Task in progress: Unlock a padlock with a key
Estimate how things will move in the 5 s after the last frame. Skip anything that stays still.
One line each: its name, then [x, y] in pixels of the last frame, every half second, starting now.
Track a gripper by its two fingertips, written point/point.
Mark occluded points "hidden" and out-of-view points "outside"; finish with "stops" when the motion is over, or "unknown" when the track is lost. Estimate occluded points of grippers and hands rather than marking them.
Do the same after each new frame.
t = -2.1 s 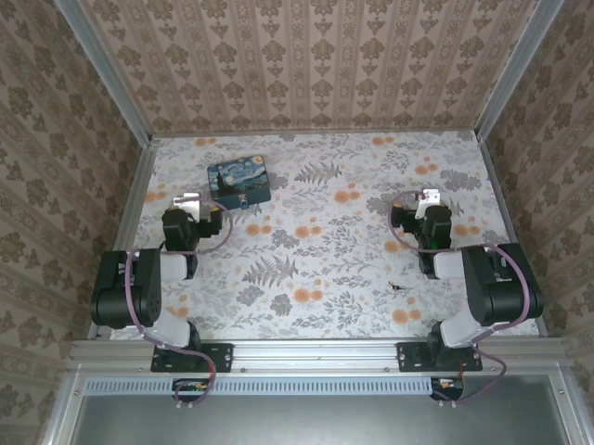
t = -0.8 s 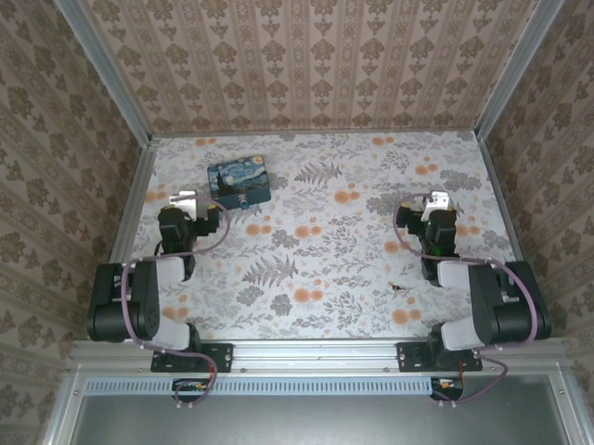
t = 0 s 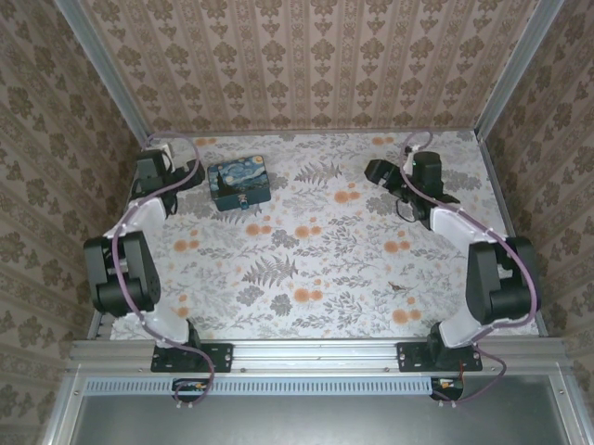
blue Starry Night tin box: [239, 183] [239, 183] [283, 200] [312, 217] [325, 224] [324, 224] [322, 225] [319, 227] stops
robot's left gripper: [165, 175]/[195, 164] [199, 168]/[225, 158] [259, 176]/[284, 171] [285, 204]/[311, 198] [279, 221]/[306, 217] [278, 214]/[305, 208] [292, 221]/[318, 217] [286, 229]/[312, 224] [258, 217]/[284, 209] [262, 226]/[288, 219] [289, 229]/[315, 224]
robot's right gripper: [370, 164]/[391, 174] [335, 177]/[352, 189] [331, 188]/[346, 199] [343, 229]/[359, 240] [352, 228]/[371, 239] [342, 216]/[361, 226] [332, 213]/[350, 223] [324, 218]/[347, 230] [361, 206]/[382, 218] [380, 261]/[399, 266] [381, 274]/[401, 279]

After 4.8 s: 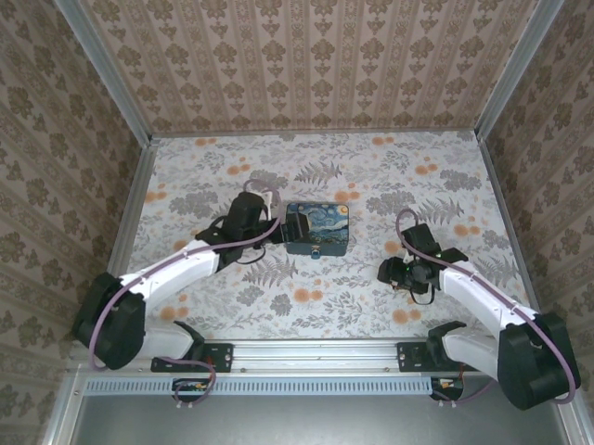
small keys on a ring: [396, 287] [396, 287] [393, 299] [393, 299] [391, 298] [389, 297] [387, 297] hidden [362, 273] [347, 252] [334, 222]
robot's left gripper: [280, 226]/[306, 220] [295, 229]/[321, 225] [297, 225]/[322, 221] [296, 224]/[321, 220] [294, 224]/[319, 218] [295, 226]/[319, 221] [291, 225]/[313, 218] [291, 228]/[313, 220] [290, 228]/[312, 219] [301, 228]/[318, 214] [319, 217]/[325, 203]
robot's right gripper: [382, 275]/[402, 280] [380, 273]/[399, 279] [378, 284]/[395, 290] [373, 275]/[390, 283] [390, 289]/[405, 299] [392, 294]/[404, 304] [391, 295]/[402, 302] [394, 297]/[395, 298] [372, 276]/[372, 277] [348, 241]/[349, 242] [338, 211]/[338, 211]

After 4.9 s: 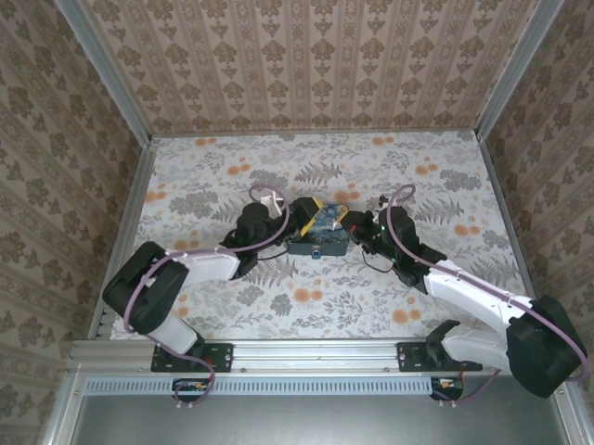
small keys on a ring: [336, 223] [328, 214] [329, 212] [329, 211] [329, 213] [320, 211] [313, 215] [312, 221] [314, 217] [314, 215] [321, 216]
robot's left gripper: [314, 216]/[322, 202] [324, 216]/[327, 203] [328, 215]/[330, 207] [328, 213]/[330, 209] [330, 210]/[330, 210] [321, 198]/[321, 198] [302, 213]/[302, 213] [311, 217]/[311, 217] [312, 212]/[312, 212] [313, 211]/[313, 211] [302, 200]/[312, 200]
robot's right gripper: [340, 215]/[340, 216] [334, 206]/[335, 206] [333, 204]/[333, 204] [333, 203]/[333, 204] [334, 203]/[334, 204] [361, 195]/[367, 205] [335, 202]/[342, 205] [319, 203]/[323, 203] [313, 205]/[314, 206] [314, 205]/[314, 205] [322, 211]/[323, 211]

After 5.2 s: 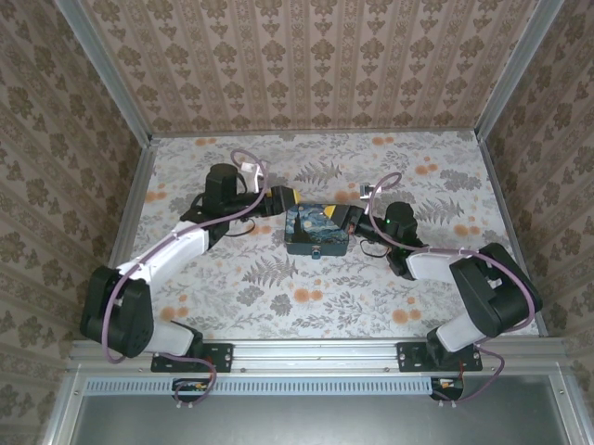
small keys on a ring: [325, 216] [321, 218] [314, 212] [313, 211] [312, 209] [310, 207] [307, 203] [304, 198] [302, 197] [302, 197] [307, 204]
robot's left gripper: [289, 197]/[301, 194] [298, 212]/[307, 197] [307, 216]/[312, 200] [312, 212]/[315, 201] [313, 206]/[314, 204] [310, 201]/[310, 201] [299, 187]/[299, 187] [302, 180]/[302, 180] [303, 181]/[303, 181] [304, 180]/[304, 180] [296, 182]/[304, 178]
robot's right gripper: [325, 207]/[325, 207] [322, 208]/[323, 208] [316, 206]/[317, 205] [314, 208]/[315, 207] [313, 207]/[313, 207] [313, 209]/[327, 204] [319, 201]/[329, 204] [311, 193]/[314, 197] [307, 192]/[308, 195] [302, 193]/[303, 194] [308, 200]/[308, 200]

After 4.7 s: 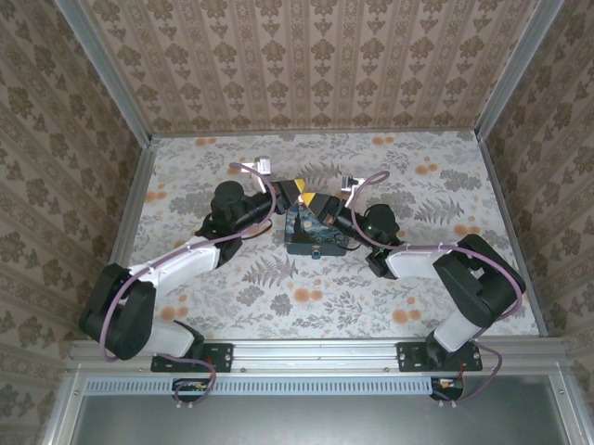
small keys on a ring: [302, 197] [310, 209] [313, 217] [312, 223] [312, 229] [311, 229] [310, 227] [309, 216] [311, 198] [317, 192] [317, 189]
robot's left gripper: [303, 179]/[303, 179] [283, 183]/[292, 174] [284, 196]/[290, 182] [296, 212]/[299, 200] [312, 218]/[314, 210] [314, 216]/[315, 210] [316, 213]/[316, 213] [311, 203]/[311, 203] [315, 179]/[315, 179] [319, 173]/[319, 173] [320, 172]/[320, 172]
robot's right gripper: [302, 194]/[302, 194] [313, 204]/[313, 204] [310, 212]/[310, 212] [306, 224]/[307, 224] [312, 224]/[313, 223] [312, 221]/[313, 220] [311, 222]/[312, 222] [324, 208]/[337, 204] [324, 191]/[330, 197] [323, 185]/[324, 195] [318, 189]/[318, 197]

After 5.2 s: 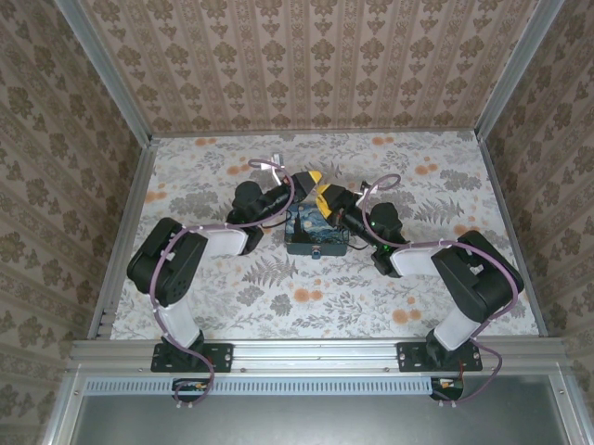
small keys on a ring: [317, 188] [316, 188] [317, 210] [310, 222] [304, 221] [303, 219] [303, 218] [301, 212] [304, 211] [309, 206] [307, 202]
robot's left gripper: [321, 171]/[321, 171] [321, 172]/[321, 172] [308, 174]/[310, 170] [305, 201]/[310, 195] [302, 212]/[307, 206] [305, 208]/[307, 205] [307, 206]/[307, 206] [300, 200]/[300, 200] [305, 195]/[305, 195] [310, 191]/[310, 191] [308, 186]/[308, 186]
robot's right gripper: [317, 187]/[317, 195] [315, 189]/[315, 189] [319, 207]/[319, 207] [313, 218]/[313, 218] [305, 219]/[306, 219] [304, 217]/[304, 217] [303, 215]/[303, 216] [326, 221]/[332, 226] [316, 206]/[321, 210] [310, 199]/[312, 202] [308, 199]/[309, 201]

